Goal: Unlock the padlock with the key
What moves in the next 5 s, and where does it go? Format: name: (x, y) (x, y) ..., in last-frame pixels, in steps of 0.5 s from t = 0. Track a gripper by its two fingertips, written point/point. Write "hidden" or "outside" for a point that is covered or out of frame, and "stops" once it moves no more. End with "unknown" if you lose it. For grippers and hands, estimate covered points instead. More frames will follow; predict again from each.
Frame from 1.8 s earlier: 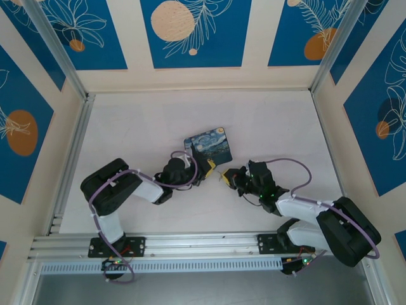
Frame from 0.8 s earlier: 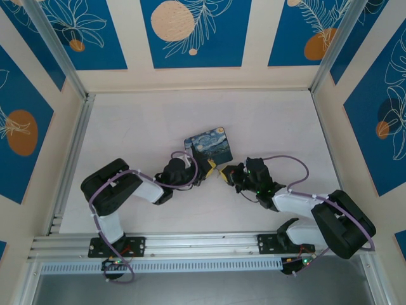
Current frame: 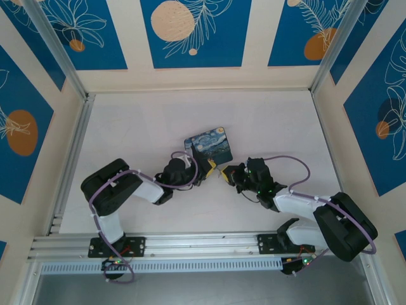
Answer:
small blue padlock: (214, 166) (214, 166) (214, 166) (215, 164) (215, 162) (214, 159) (214, 157) (215, 158) (216, 159) (217, 162) (218, 164)
small silver key: (219, 170) (219, 170) (220, 170) (221, 168) (221, 165) (220, 162) (219, 159) (221, 159) (222, 161) (223, 163) (224, 166)
robot's left gripper: (214, 166)/(214, 166) (214, 166)/(215, 166) (215, 166)/(215, 166) (215, 165)/(215, 164) (215, 162)/(215, 161) (213, 160)/(214, 159) (214, 157)/(214, 156) (216, 158)/(216, 158) (216, 160)/(217, 160) (217, 162)/(217, 162) (218, 166)/(218, 166)
robot's right gripper: (223, 170)/(223, 170) (223, 170)/(223, 171) (223, 169)/(223, 169) (223, 167)/(223, 167) (222, 164)/(222, 164) (220, 160)/(220, 160) (221, 157)/(221, 157) (223, 158)/(223, 158) (224, 160)/(224, 160) (225, 162)/(225, 162) (226, 166)/(226, 167)

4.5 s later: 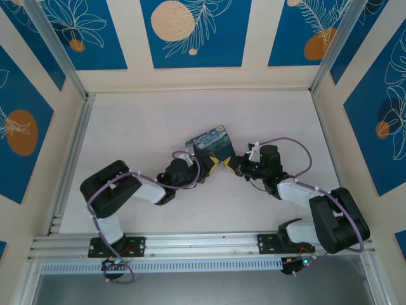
Starry Night tin box: (211, 147) (212, 150) (216, 151) (219, 152) (219, 152) (219, 152) (219, 152) (218, 151) (215, 149) (212, 147) (213, 151)
small blue padlock: (217, 161) (218, 164) (219, 162) (219, 158) (219, 156) (219, 154) (219, 154) (218, 154) (217, 153) (215, 157) (217, 165)
robot's right gripper: (225, 162)/(225, 162) (226, 166)/(226, 167) (228, 164)/(228, 164) (229, 162)/(229, 162) (228, 158)/(228, 159) (228, 157)/(228, 157) (228, 156)/(228, 156) (227, 155)/(227, 156) (222, 153)/(222, 153) (219, 157)/(219, 157) (220, 158)/(224, 168)

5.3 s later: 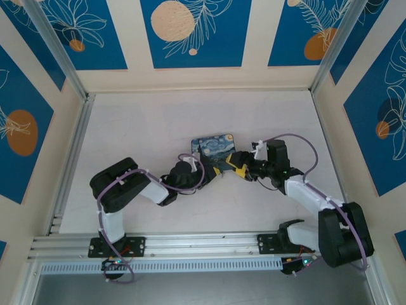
Starry Night tin box: (214, 153) (216, 156) (221, 156) stops
robot's right gripper: (227, 160)/(233, 168) (224, 177)/(232, 176) (224, 181)/(232, 179) (223, 181)/(230, 178) (224, 178)/(230, 176) (226, 176)/(227, 176) (226, 174)/(236, 173) (227, 174)/(236, 173) (224, 178)/(232, 176) stops

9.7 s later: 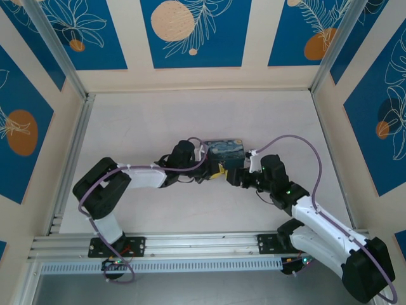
Starry Night tin box: (224, 156) (223, 157) (222, 156) (221, 156) (217, 151) stops
robot's left gripper: (222, 172)/(222, 172) (219, 178)/(219, 178) (218, 181)/(222, 178) (208, 178)/(218, 173) (191, 174)/(209, 170) (177, 155)/(197, 150) (184, 156)/(203, 152) (185, 159)/(204, 154) stops
robot's right gripper: (226, 172)/(234, 171) (227, 180)/(236, 181) (228, 178)/(238, 181) (228, 173)/(238, 176) (224, 156)/(234, 159) (228, 170)/(234, 171) (221, 173)/(226, 174) (221, 173)/(223, 173) (224, 172)/(224, 172) (226, 173)/(227, 173) (230, 175)/(230, 175)

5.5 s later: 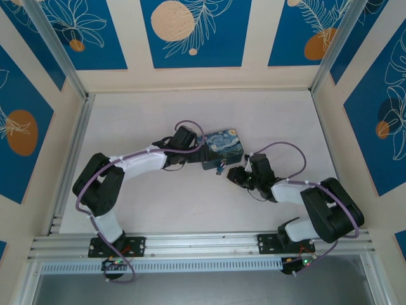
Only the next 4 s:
small blue padlock: (220, 168) (220, 168) (220, 167) (220, 166) (223, 165) (224, 165) (226, 161) (231, 157) (236, 153)
small silver key: (218, 173) (218, 173) (218, 173) (219, 172) (221, 171) (221, 171) (222, 167) (227, 162) (232, 158)
robot's right gripper: (228, 174)/(231, 176) (223, 172)/(226, 173) (219, 167)/(222, 168) (221, 166)/(222, 167) (224, 166)/(225, 167) (225, 165)/(225, 166) (226, 161)/(226, 162) (232, 155)/(232, 155) (238, 153)/(238, 153)

